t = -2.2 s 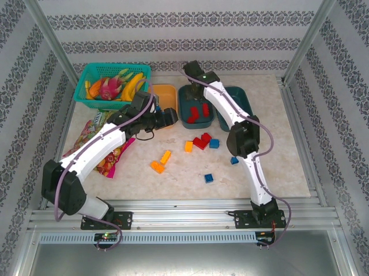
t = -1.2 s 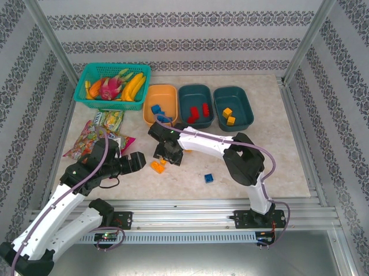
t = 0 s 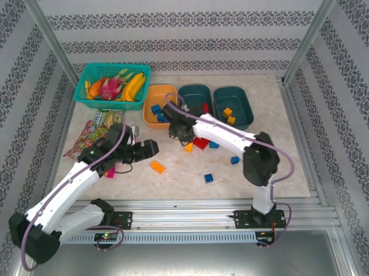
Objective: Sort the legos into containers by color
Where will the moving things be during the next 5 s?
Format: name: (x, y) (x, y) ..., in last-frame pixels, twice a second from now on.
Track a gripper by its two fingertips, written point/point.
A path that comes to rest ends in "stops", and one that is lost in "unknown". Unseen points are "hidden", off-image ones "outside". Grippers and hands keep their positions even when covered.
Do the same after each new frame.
narrow yellow lego brick: hidden (234, 114) (237, 117) (241, 120) (241, 120) (241, 120) (241, 120) (241, 120) hidden hidden hidden
small square blue lego brick: (209, 178) (209, 178) (209, 178) (209, 178) (209, 178) hidden hidden hidden hidden hidden (170, 109)
robot's left gripper: (142, 154)/(157, 149) (180, 126)/(195, 122) (199, 119)/(213, 116) (201, 123)/(215, 121) (202, 155)/(215, 162) (203, 175)/(215, 185) (204, 175)/(212, 184) (203, 173)/(208, 178) (182, 131)/(189, 133) (163, 100)/(169, 99) (163, 106)/(172, 104)
robot's right gripper: (177, 135)/(181, 136) (236, 112)/(240, 113) (239, 118)/(243, 119) (236, 117)/(245, 119) (232, 115)/(246, 119) (238, 156)/(252, 163) (240, 166)/(253, 174) (238, 165)/(251, 173) (215, 112)/(225, 122) (177, 97)/(187, 103) (175, 99)/(185, 104)

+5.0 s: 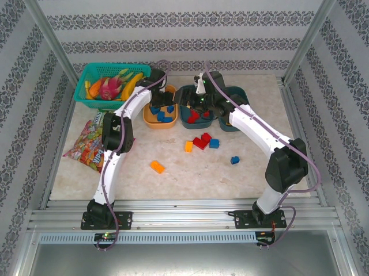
wide yellow-orange lego brick: (157, 167) (157, 167) hidden hidden hidden hidden hidden (234, 103) stops
robot's left gripper: (163, 106)/(172, 104) (155, 97)/(168, 93) (122, 145)/(138, 137) (112, 177)/(128, 169) (114, 178)/(129, 171) (132, 157)/(145, 150) (170, 127)/(184, 122) (201, 100)/(215, 96) (211, 94)/(224, 91) (210, 96)/(223, 93) (205, 101)/(219, 98)
robot's right gripper: (175, 99)/(185, 104) (174, 112)/(186, 113) (156, 157)/(166, 147) (152, 172)/(162, 161) (157, 170)/(161, 166) (185, 126)/(191, 124) (224, 106)/(229, 107) (231, 101)/(237, 103) (231, 105)/(238, 107) (230, 104)/(239, 107) (231, 92)/(241, 96)

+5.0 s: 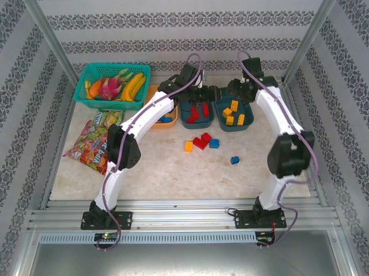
large blue lego brick: (214, 144) (214, 144) (214, 144) (214, 144) (214, 141) (214, 134) (214, 127) (184, 109) (166, 103) stops
robot's left gripper: (205, 100)/(219, 97) (204, 129)/(218, 126) (207, 141)/(221, 133) (211, 149)/(221, 136) (212, 150)/(218, 138) (213, 148)/(215, 142) (212, 135)/(217, 129) (180, 108)/(186, 105) (161, 105)/(166, 102) (162, 102)/(168, 99) (159, 100)/(169, 95)
robot's right gripper: (231, 91)/(241, 95) (230, 139)/(241, 143) (229, 158)/(241, 163) (232, 161)/(244, 166) (235, 160)/(248, 165) (234, 159)/(247, 163) (228, 140)/(239, 144) (204, 119)/(213, 122) (180, 104)/(194, 109) (179, 102)/(193, 108) (188, 108)/(204, 114)

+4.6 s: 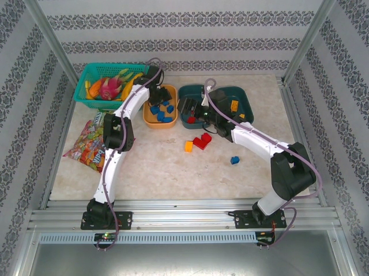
small red lego brick: (206, 138) (206, 138) (206, 138) hidden hidden hidden hidden hidden hidden (190, 102) hidden
robot's left gripper: (161, 103)/(168, 100) (158, 95)/(168, 90) (144, 89)/(161, 78) (150, 144)/(168, 139) (148, 152)/(165, 149) (150, 151)/(166, 147) (154, 141)/(171, 137) (162, 118)/(178, 110) (165, 113)/(180, 106) (165, 113)/(181, 106) (184, 114)/(200, 113)
robot's right gripper: (179, 104)/(193, 110) (190, 109)/(207, 114) (190, 117)/(208, 121) (193, 130)/(209, 136) (201, 135)/(215, 143) (204, 136)/(211, 140) (202, 131)/(209, 134) (189, 99)/(195, 101) (188, 98)/(194, 100) (187, 95)/(197, 98) (213, 89)/(224, 93)

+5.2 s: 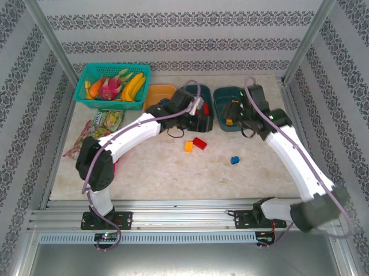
small blue lego brick: (235, 160) (235, 160) hidden hidden hidden hidden hidden hidden hidden (163, 97) (163, 97)
robot's left gripper: (196, 125)/(211, 127) (222, 145)/(235, 153) (230, 157)/(241, 166) (233, 159)/(238, 163) (223, 133)/(228, 136) (173, 98)/(178, 98) (159, 91)/(163, 91) (158, 97)/(165, 96) (157, 83)/(169, 80) (142, 107)/(161, 102) (136, 139)/(153, 135)
robot's right gripper: (228, 111)/(238, 116) (251, 138)/(264, 147) (250, 153)/(264, 162) (251, 156)/(264, 164) (237, 136)/(248, 143) (199, 112)/(210, 119) (187, 107)/(198, 114) (191, 109)/(202, 117) (192, 125)/(205, 130) (182, 150)/(194, 154) (183, 149)/(193, 151)

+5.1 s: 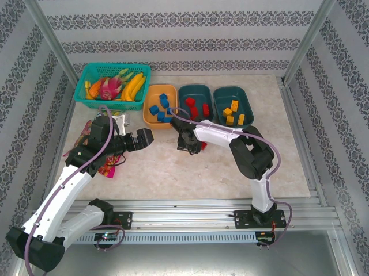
long red lego brick: (199, 143) (199, 143) (199, 143) (199, 143) (199, 143) (199, 143) (199, 143) (199, 138) (198, 132) (200, 119) (201, 107)
robot's left gripper: (136, 140)/(153, 136) (139, 141)/(156, 137) (160, 123)/(176, 119) (176, 115)/(192, 112) (181, 110)/(197, 106) (166, 118)/(183, 116) (147, 151)/(165, 148) (146, 150)/(163, 148) (152, 136)/(170, 133) (167, 107)/(185, 103) (174, 102)/(191, 97)
robot's right gripper: (184, 148)/(192, 150) (183, 141)/(189, 142) (214, 107)/(219, 109) (221, 99)/(226, 101) (219, 101)/(228, 105) (203, 111)/(217, 111) (198, 148)/(211, 142) (196, 146)/(203, 142) (195, 131)/(201, 129) (195, 107)/(200, 108) (195, 99)/(201, 100)

